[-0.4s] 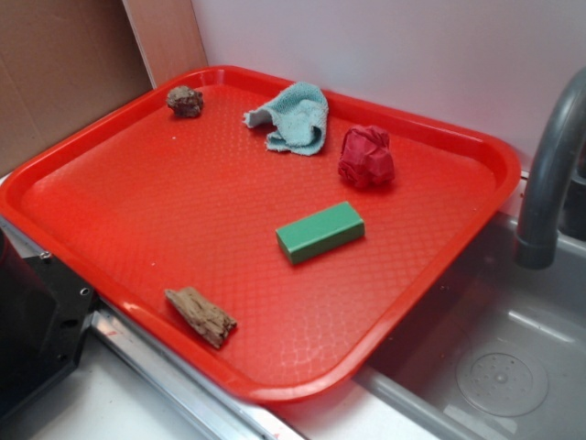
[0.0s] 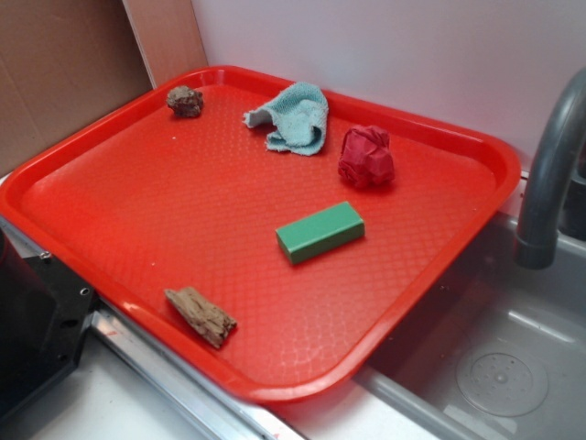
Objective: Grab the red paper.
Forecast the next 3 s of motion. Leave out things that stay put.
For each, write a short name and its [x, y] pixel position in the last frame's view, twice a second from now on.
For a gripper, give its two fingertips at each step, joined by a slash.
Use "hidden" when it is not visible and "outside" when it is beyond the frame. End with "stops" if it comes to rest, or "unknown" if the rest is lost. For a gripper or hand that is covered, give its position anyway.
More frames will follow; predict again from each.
crumpled red paper: [366, 158] [366, 158] [366, 158] [366, 158] [344, 137] [316, 112] [299, 96]
robot's right gripper: outside outside [135, 12]/[174, 32] [288, 94]/[315, 127] [354, 124]/[379, 159] [363, 153]/[380, 179] [241, 43]/[262, 63]

